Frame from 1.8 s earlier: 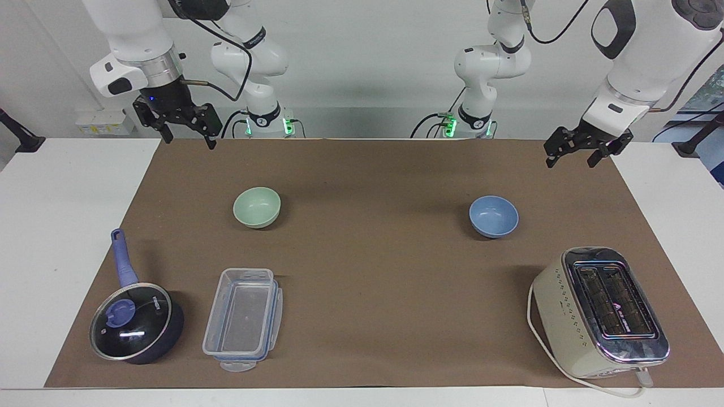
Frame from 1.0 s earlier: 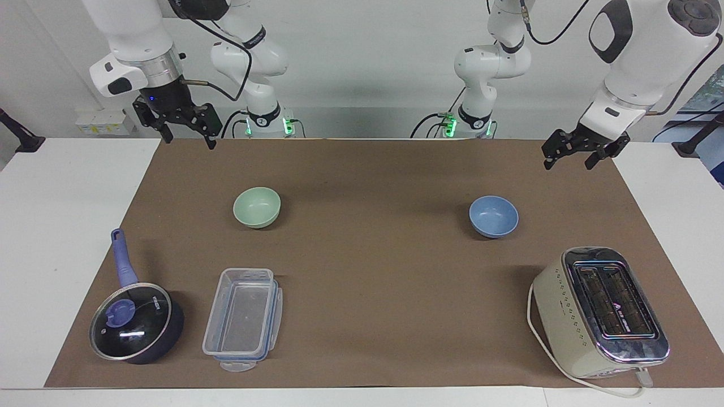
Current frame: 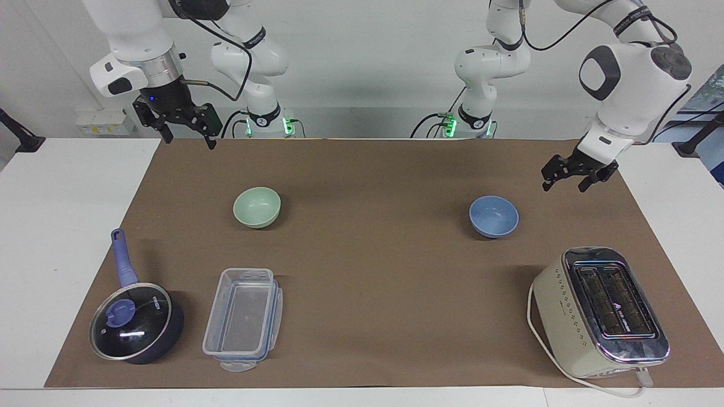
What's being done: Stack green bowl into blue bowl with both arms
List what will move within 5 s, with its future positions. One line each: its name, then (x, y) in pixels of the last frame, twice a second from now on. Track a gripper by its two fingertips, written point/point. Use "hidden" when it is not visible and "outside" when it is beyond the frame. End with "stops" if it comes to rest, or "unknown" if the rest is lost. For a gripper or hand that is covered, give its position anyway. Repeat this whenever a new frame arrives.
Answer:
blue bowl: (493, 216) (493, 216) (493, 217) (493, 221) (475, 214) (423, 205) (400, 203) (389, 203) stops
robot's left gripper: (549, 188)/(583, 188) (519, 211)/(550, 212) (499, 224)/(516, 225) (513, 226)/(515, 227) (503, 220)/(505, 220) (442, 213)/(443, 214) (403, 212)/(410, 214) (423, 222)/(452, 224) (481, 217)/(513, 219) (531, 187)/(567, 188) (542, 164)/(581, 165)
robot's right gripper: (171, 140)/(211, 146) (171, 140)/(211, 146) (171, 140)/(211, 146) (171, 140)/(211, 146) (171, 140)/(211, 146) (171, 140)/(211, 146) (171, 140)/(211, 146) (171, 140)/(211, 146) (170, 141)/(210, 147) (185, 177)/(222, 182) (217, 212)/(249, 215)

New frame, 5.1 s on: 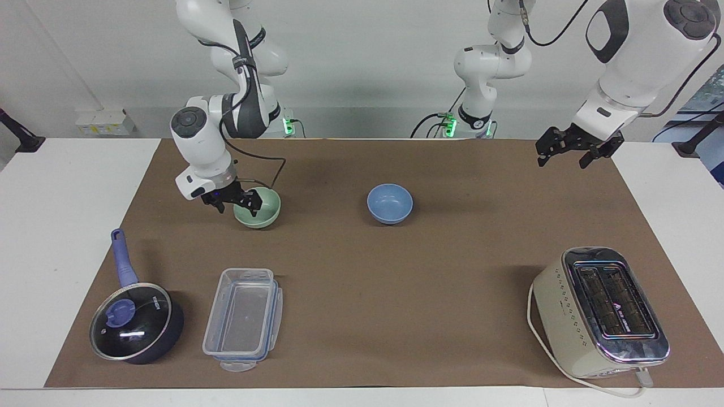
green bowl: (257, 207) (257, 207) (257, 207) (274, 202) (322, 193) (368, 187) (382, 188) (390, 195) stops
robot's right gripper: (223, 211)/(253, 214) (226, 203)/(255, 205) (230, 209)/(252, 211) (245, 209)/(247, 209) (299, 196)/(300, 196) (345, 190)/(346, 189) (359, 191)/(360, 191) (368, 197)/(369, 196) (363, 196)/(383, 194) (311, 187)/(343, 187) (223, 168)/(261, 172)

